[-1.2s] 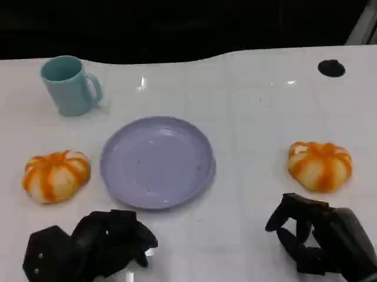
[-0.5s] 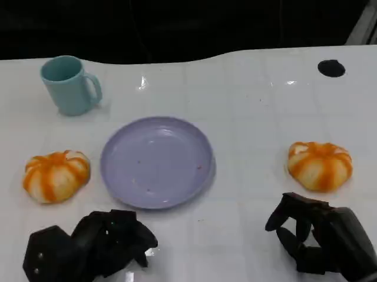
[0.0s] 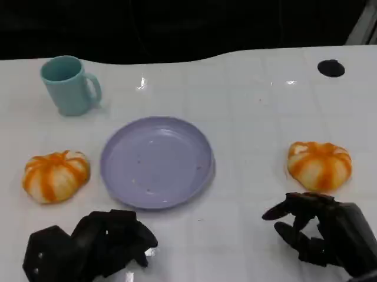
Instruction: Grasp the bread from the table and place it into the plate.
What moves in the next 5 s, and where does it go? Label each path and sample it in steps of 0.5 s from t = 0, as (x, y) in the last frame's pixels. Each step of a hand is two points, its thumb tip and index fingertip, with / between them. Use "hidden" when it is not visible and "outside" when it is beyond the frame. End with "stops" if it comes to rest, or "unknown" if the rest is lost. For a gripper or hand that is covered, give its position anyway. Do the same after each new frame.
orange-striped bread bun: (320, 166) (320, 166) (320, 166) (320, 166) (320, 166) (317, 165) (310, 160) (289, 143) (224, 140) (186, 146) (165, 161)
left robot hand: (145, 266)/(156, 245) (146, 265)/(158, 245) (147, 265)/(158, 245) (147, 264)/(159, 244) (149, 264)/(160, 244) (149, 264)/(160, 243) (148, 263)/(160, 242) (148, 263)/(160, 241) (149, 264)/(160, 243) (151, 266)/(162, 245) (153, 267)/(164, 247)
right robot hand: (276, 224)/(263, 217) (285, 205)/(275, 164) (301, 198)/(294, 138) (305, 193)/(296, 132) (307, 190)/(297, 143) (306, 187)/(298, 152) (299, 182)/(290, 152) (280, 170)/(269, 138) (218, 168)/(205, 136) (182, 173)/(168, 141) (167, 175)/(151, 133)

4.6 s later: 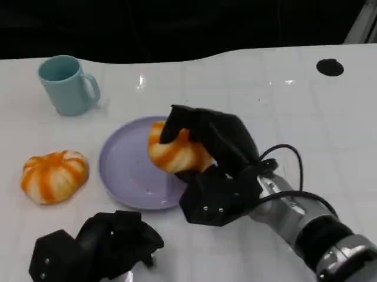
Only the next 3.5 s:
orange-striped bread bun: (180, 147) (161, 164) (153, 170) stops
right robot hand: (176, 174)/(161, 142) (165, 175)/(149, 131) (169, 178)/(153, 122) (190, 187)/(175, 122) (229, 200)/(214, 146) (273, 211)/(257, 193) (285, 224)/(270, 224) (286, 225)/(272, 225)

